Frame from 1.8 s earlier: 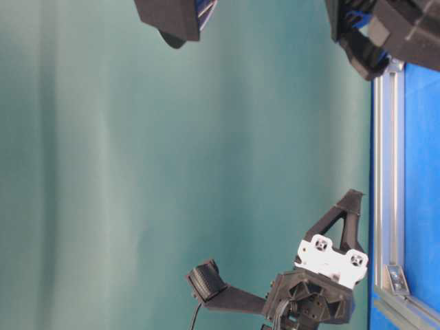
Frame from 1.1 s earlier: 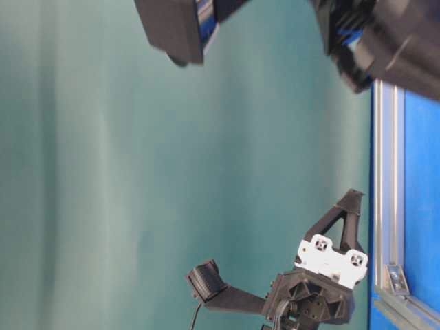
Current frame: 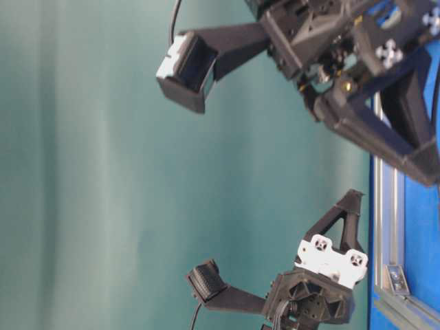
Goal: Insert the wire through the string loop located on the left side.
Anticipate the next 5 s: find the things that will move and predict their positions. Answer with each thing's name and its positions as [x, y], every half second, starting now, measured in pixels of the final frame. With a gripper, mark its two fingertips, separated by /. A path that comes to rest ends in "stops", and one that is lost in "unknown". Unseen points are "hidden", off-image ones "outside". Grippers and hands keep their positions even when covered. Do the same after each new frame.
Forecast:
left gripper: [357, 191]/[355, 191] [357, 191]/[355, 191] [357, 191]/[355, 191] [357, 191]/[355, 191] [357, 191]/[355, 191] [357, 191]/[355, 191] [357, 191]/[355, 191] [357, 191]/[355, 191] [357, 191]/[355, 191] [358, 204]/[356, 204] [360, 250]/[357, 250]

